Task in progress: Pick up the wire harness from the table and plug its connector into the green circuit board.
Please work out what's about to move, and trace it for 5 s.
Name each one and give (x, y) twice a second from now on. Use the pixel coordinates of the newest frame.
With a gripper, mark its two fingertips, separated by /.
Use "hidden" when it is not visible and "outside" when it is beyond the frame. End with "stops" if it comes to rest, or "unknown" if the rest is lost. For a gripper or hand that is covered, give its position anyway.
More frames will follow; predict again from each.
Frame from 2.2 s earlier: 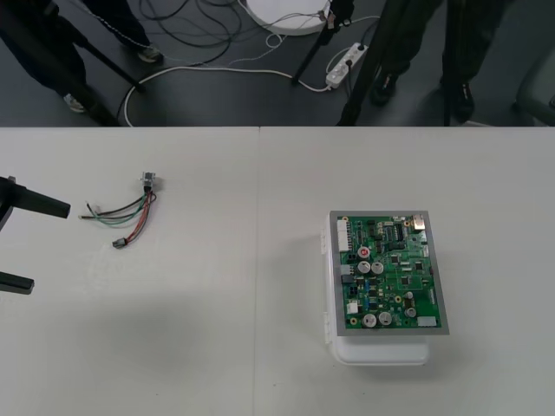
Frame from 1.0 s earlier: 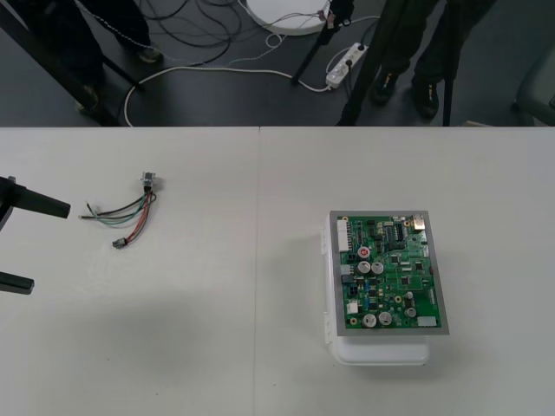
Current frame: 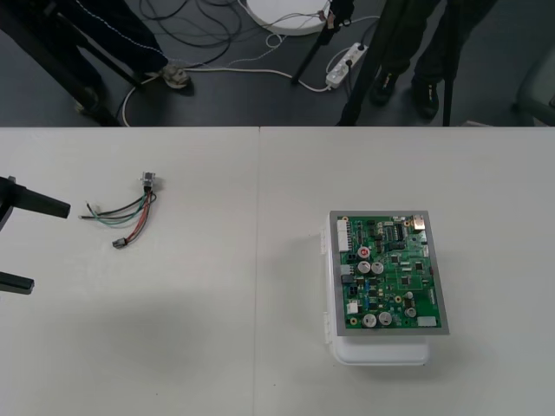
robot's left gripper: (27, 285)/(62, 219) (27, 285)/(62, 219) (27, 285)/(62, 219) (24, 288)/(56, 224) (35, 266)/(61, 212) (31, 245)/(61, 190) (64, 218)/(95, 173) (97, 188)/(131, 157) (117, 176)/(155, 162) (113, 169)/(151, 164) (120, 172)/(158, 170)
robot's right gripper: outside outside outside outside outside outside (521, 317)/(509, 245) (493, 303)/(485, 234) (500, 299)/(492, 227) (498, 308)/(486, 238) (497, 297)/(486, 228)

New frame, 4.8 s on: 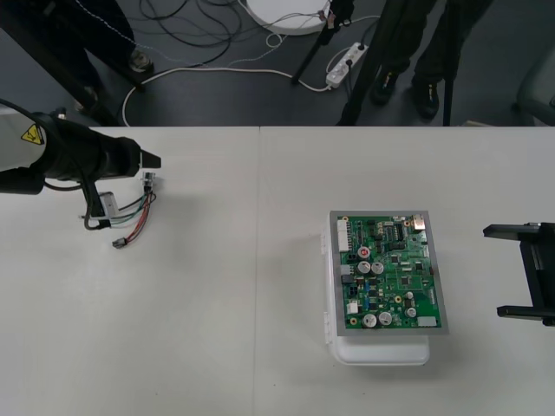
robot's left gripper: (115, 171)/(153, 168) (120, 168)/(158, 170) (122, 168)/(159, 171) (121, 180)/(157, 181) (126, 182)/(162, 183) (128, 185)/(165, 187) (136, 184)/(161, 186) (145, 185)/(158, 187) (146, 186)/(159, 187) (152, 190)/(164, 191) (142, 192)/(155, 191)
robot's right gripper: (498, 301)/(486, 232) (497, 293)/(485, 224) (494, 297)/(482, 228) (484, 304)/(471, 235) stops

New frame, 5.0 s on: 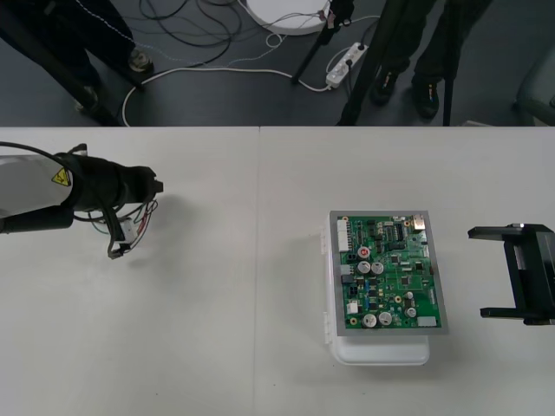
wire harness: (128, 216) (125, 215) (119, 210) (121, 201) (137, 184) (152, 187) (179, 211) (217, 227) (251, 214) (282, 196) (307, 189)
robot's left gripper: (142, 192)/(155, 191) (134, 191)/(146, 183) (130, 190)/(141, 177) (122, 175)/(132, 159) (140, 168)/(146, 151) (155, 165)/(159, 147) (182, 198)/(184, 181) (211, 222)/(210, 203) (236, 208)/(229, 190) (252, 205)/(240, 191) (271, 201)/(260, 184)
robot's right gripper: (481, 303)/(470, 234) (481, 299)/(471, 230) (481, 297)/(472, 228) (481, 297)/(472, 228) (481, 297)/(472, 228) (482, 296)/(473, 227) (482, 295)/(473, 227) (483, 294)/(473, 227) (483, 294)/(473, 226) (482, 288)/(471, 220) (482, 288)/(470, 220)

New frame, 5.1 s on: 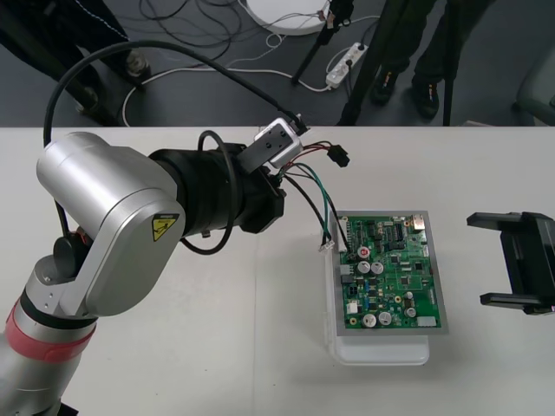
wire harness: (312, 188) (323, 185) (323, 184) (323, 184) (323, 184) (324, 185) (326, 185) stops
robot's left gripper: (276, 198)/(264, 181) (285, 194)/(273, 177) (286, 193)/(274, 176) (286, 193)/(274, 176) (286, 193)/(274, 176) (287, 193)/(275, 176) (290, 195)/(278, 178) (291, 194)/(279, 176) (295, 195)/(283, 177) stops
robot's right gripper: (482, 289)/(470, 220) (484, 283)/(467, 211) (492, 265)/(473, 192) (491, 242)/(482, 171) (433, 223)/(445, 157) (391, 200)/(426, 145) (356, 199)/(401, 158) (333, 188)/(383, 152) (322, 176)/(373, 144) (330, 161)/(384, 139) (324, 143)/(377, 125)

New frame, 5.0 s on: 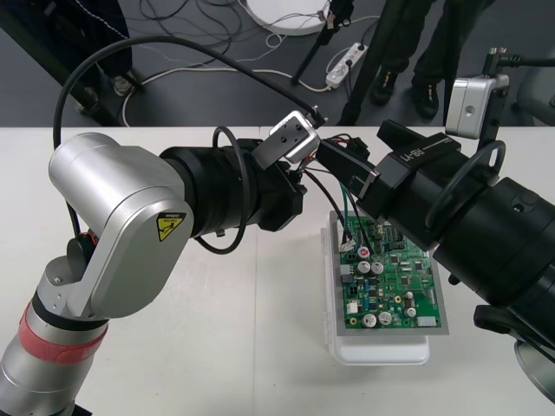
wire harness: (330, 185) (330, 185) (330, 184) (330, 184) (335, 179) (340, 176) (334, 183) (335, 196) (357, 206) (393, 225) (406, 225)
robot's left gripper: (296, 195)/(284, 177) (296, 194)/(284, 177) (296, 193)/(284, 176) (297, 193)/(284, 176) (298, 196)/(283, 174) (310, 205)/(276, 156) (304, 204)/(270, 155) (290, 219)/(263, 168) (271, 237)/(261, 178) (258, 225)/(257, 165) (270, 237)/(279, 165)
robot's right gripper: (324, 143)/(377, 125) (323, 143)/(377, 125) (326, 148)/(377, 132) (349, 141)/(358, 139) (351, 141)/(357, 139) (351, 140)/(358, 138) (351, 149)/(357, 146) (350, 162)/(355, 157) (384, 183)/(387, 176) (436, 209)/(437, 200) (457, 210)/(458, 200)

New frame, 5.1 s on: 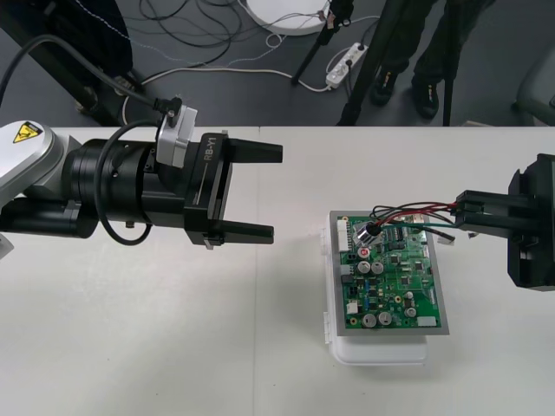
wire harness: (408, 224) (398, 224) (374, 229) (339, 231) (313, 218) (301, 213) (296, 208) (292, 205) (289, 205) stops
robot's left gripper: (269, 237)/(279, 166) (261, 240)/(272, 170) (269, 233)/(275, 167) (271, 227)/(276, 161) (275, 231)/(281, 162) (279, 231)/(285, 162) (281, 234)/(288, 163) (286, 235)/(294, 161) (291, 229)/(300, 154) (292, 235)/(300, 159) (293, 237)/(302, 161)
robot's right gripper: (457, 210)/(458, 200) (456, 214)/(456, 203) (429, 215)/(429, 204) (383, 219)/(384, 209) (347, 204)/(349, 194) (326, 202)/(327, 191) (323, 197)/(324, 187) (314, 188)/(316, 178) (309, 190)/(311, 180) stops

